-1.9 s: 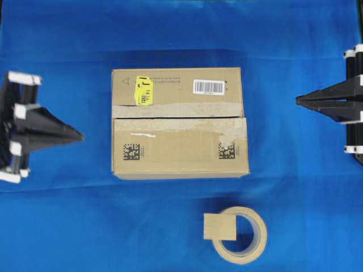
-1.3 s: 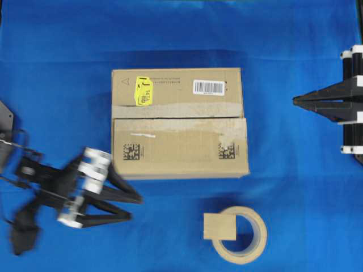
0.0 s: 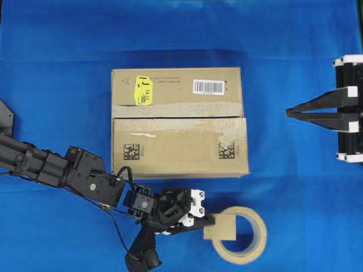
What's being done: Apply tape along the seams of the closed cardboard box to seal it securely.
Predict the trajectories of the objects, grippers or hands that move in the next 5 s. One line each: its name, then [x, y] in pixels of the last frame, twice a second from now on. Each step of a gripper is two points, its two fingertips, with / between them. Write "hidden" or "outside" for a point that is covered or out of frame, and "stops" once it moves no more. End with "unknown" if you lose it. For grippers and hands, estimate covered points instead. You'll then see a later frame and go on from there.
piece of tan tape: [220, 227] [218, 222] [220, 230] [204, 195] [189, 138] [182, 120] [179, 118] [179, 118] stops
robot's left gripper: [214, 226]/[206, 229] [208, 222]/[206, 222] [214, 225]/[212, 226] [199, 187]/[197, 188] [179, 126]/[178, 127] [174, 110]/[172, 111] [167, 113]/[165, 115] [166, 114]/[164, 116] [166, 114]/[164, 116] [162, 116]/[160, 117] [162, 116]/[160, 118]
robot's right gripper: [294, 118]/[294, 112] [294, 119]/[293, 113] [294, 120]/[293, 114] [294, 120]/[293, 114] [291, 121]/[290, 115] [287, 122]/[286, 117] [282, 124]/[281, 118] [255, 115]/[255, 110] [193, 117]/[195, 91] [178, 122]/[181, 100] [176, 126]/[178, 105]

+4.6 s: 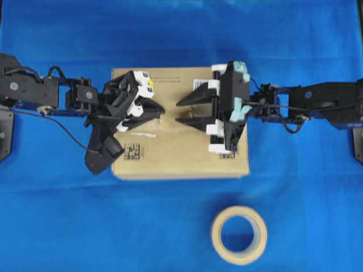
robot's left gripper: [162, 116]/[160, 117] [163, 116]/[161, 117] [164, 116]/[162, 118] [174, 107]/[156, 122] [168, 108]/[148, 122] [167, 108]/[146, 121] [165, 108]/[143, 121] [160, 106]/[141, 121] [164, 100]/[159, 118] [168, 114]/[167, 117] [173, 113]/[173, 116]
robot's right gripper: [177, 124]/[180, 102] [176, 126]/[178, 105] [177, 127]/[180, 106] [177, 127]/[180, 106] [177, 127]/[180, 106] [177, 127]/[180, 106] [177, 127]/[180, 106] [181, 127]/[184, 106] [188, 101]/[189, 97] [176, 99]/[177, 95] [165, 109]/[166, 105]

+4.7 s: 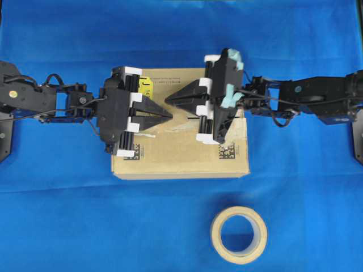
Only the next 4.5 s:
robot's left gripper: [172, 114]/[171, 117] [173, 114]/[173, 116] [161, 111]/[161, 113] [150, 109]/[150, 112] [170, 120]/[170, 122] [172, 123]/[172, 126] [162, 129]/[162, 131] [140, 125]/[140, 127] [132, 120]/[132, 123] [76, 116]/[76, 119]
robot's right gripper: [168, 103]/[169, 99] [166, 110]/[167, 106] [177, 113]/[177, 110] [191, 111]/[191, 108] [167, 112]/[168, 108] [163, 119]/[163, 115] [168, 129]/[169, 125] [198, 129]/[198, 125] [218, 121]/[218, 117] [285, 120]/[285, 115]

